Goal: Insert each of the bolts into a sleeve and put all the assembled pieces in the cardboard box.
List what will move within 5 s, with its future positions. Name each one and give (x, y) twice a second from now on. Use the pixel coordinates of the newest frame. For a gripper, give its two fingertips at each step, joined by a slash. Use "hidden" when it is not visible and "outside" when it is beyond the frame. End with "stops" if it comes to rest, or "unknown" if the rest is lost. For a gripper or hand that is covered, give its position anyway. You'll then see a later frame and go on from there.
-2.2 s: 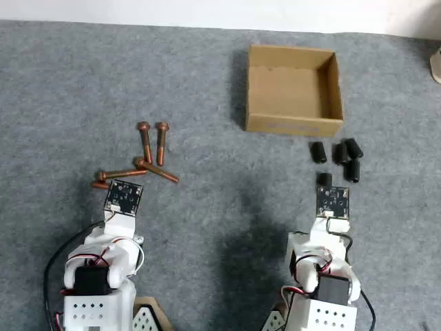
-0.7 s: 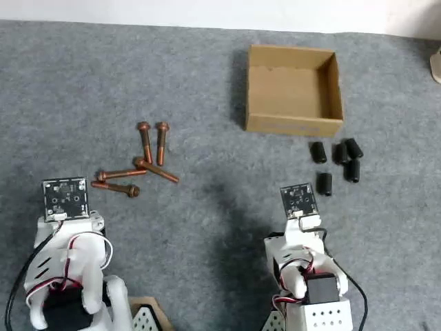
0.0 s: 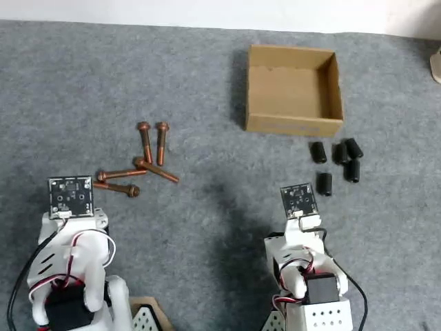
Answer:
left gripper: (79, 222)/(85, 222) (85, 208)/(91, 209) (93, 188)/(99, 188) (112, 159)/(119, 160) (133, 143)/(145, 143) (140, 142)/(172, 141) (137, 134)/(181, 131) (135, 129)/(178, 126) (136, 132)/(175, 129) (137, 135)/(158, 133) (139, 136)/(150, 134)

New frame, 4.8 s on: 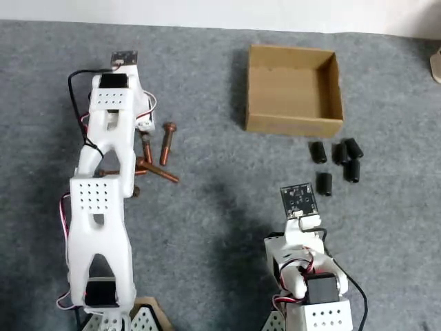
right gripper: (294, 233)/(300, 232) (294, 233)/(300, 232) (304, 230)/(310, 229) (314, 227)/(320, 227) (332, 214)/(338, 214) (351, 198)/(358, 199) (359, 182)/(374, 184) (352, 171)/(373, 174) (345, 168)/(367, 171) (345, 168)/(363, 172) (344, 170)/(359, 173)

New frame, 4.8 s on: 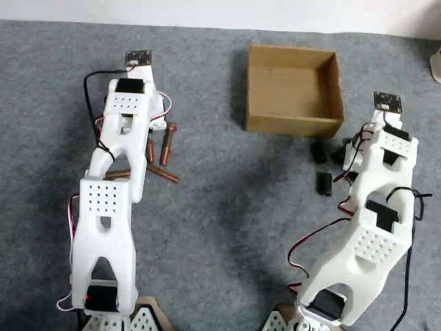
copper bolt: (150, 143) (150, 151) (153, 157) (157, 160) hidden hidden (204, 150) (200, 153) (195, 155) (190, 141) (196, 124)
copper bolt: (167, 143) (167, 144) (169, 144) (175, 146) (184, 148) (193, 150) (203, 152) stops
copper bolt: (156, 170) (154, 176) (153, 180) (153, 180) (153, 180) (153, 180) (153, 180) (153, 180) (153, 180) (153, 180) hidden
black sleeve: (354, 170) hidden hidden hidden (278, 193) (267, 182) (256, 172) (251, 169) (245, 167) (242, 166) (233, 171)
left gripper: (144, 135)/(154, 135) (145, 142)/(155, 142) (148, 149)/(158, 149) (155, 153)/(164, 153) (165, 152)/(175, 152) (181, 146)/(191, 145) (197, 140)/(207, 138) (191, 141)/(202, 138) (185, 142)/(196, 139) (181, 128)/(192, 124) (190, 113)/(203, 110)
right gripper: (347, 169)/(362, 172) (340, 171)/(355, 174) (323, 175)/(337, 176) (292, 184)/(306, 183) (270, 190)/(285, 187) (259, 179)/(275, 176) (248, 169)/(265, 165) (242, 166)/(259, 161) (237, 163)/(253, 158) (233, 162)/(249, 157) (225, 168)/(240, 163)

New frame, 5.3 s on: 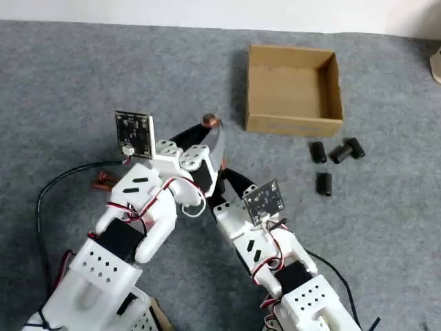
copper bolt: (211, 135) (204, 142) (211, 150) (220, 160) (239, 168) (256, 168) (263, 161) (267, 138) (271, 114) hidden hidden
black sleeve: (220, 177) (217, 177) (220, 175) (225, 173) (239, 171) (256, 170) (261, 172) hidden hidden hidden hidden
left gripper: (206, 126)/(220, 123) (198, 132)/(211, 130) (205, 142)/(219, 139) (210, 148)/(235, 150) (202, 147)/(243, 152) (185, 139)/(226, 140) (184, 141)/(224, 142) (183, 145)/(224, 146) (183, 149)/(223, 150) stops
right gripper: (213, 175)/(227, 170) (209, 174)/(223, 169) (212, 173)/(227, 167) (217, 171)/(232, 166) (231, 168)/(247, 163) (248, 165)/(265, 162) (255, 159)/(272, 156) (260, 136)/(276, 135) (266, 114)/(281, 114) (263, 110)/(282, 110) (258, 110)/(281, 110)

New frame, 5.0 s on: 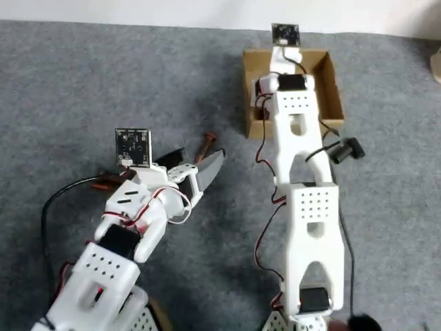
left gripper: (183, 150)/(223, 150) (183, 150)/(223, 150) (183, 150)/(223, 150) (183, 150)/(223, 150) (183, 150)/(223, 150) (183, 150)/(223, 150) (183, 150)/(223, 150) (183, 150)/(223, 150) (177, 153)/(215, 152) (147, 166)/(174, 162) (123, 180)/(142, 171)
right gripper: (258, 110)/(281, 110) (272, 97)/(296, 96) (287, 103)/(311, 102) (301, 137)/(324, 135) (313, 163)/(334, 161) (312, 160)/(332, 158) (312, 157)/(331, 156) (312, 156)/(329, 155) (310, 153)/(326, 152) (299, 142)/(314, 140) (289, 142)/(304, 139)

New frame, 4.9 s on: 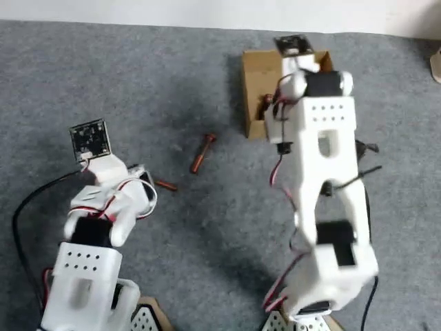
left gripper: (123, 177)/(142, 169) (126, 189)/(142, 180) (122, 195)/(138, 183) (125, 196)/(140, 181) (129, 194)/(144, 178) (130, 192)/(146, 175) (130, 186)/(145, 172) (131, 181)/(146, 168) (132, 178)/(146, 165) (134, 177)/(146, 165) (135, 173)/(144, 163)
right gripper: (290, 134)/(305, 131) (284, 174)/(300, 171) (277, 201)/(292, 197) (270, 205)/(286, 201) (264, 204)/(280, 200) (261, 203)/(278, 199) stops

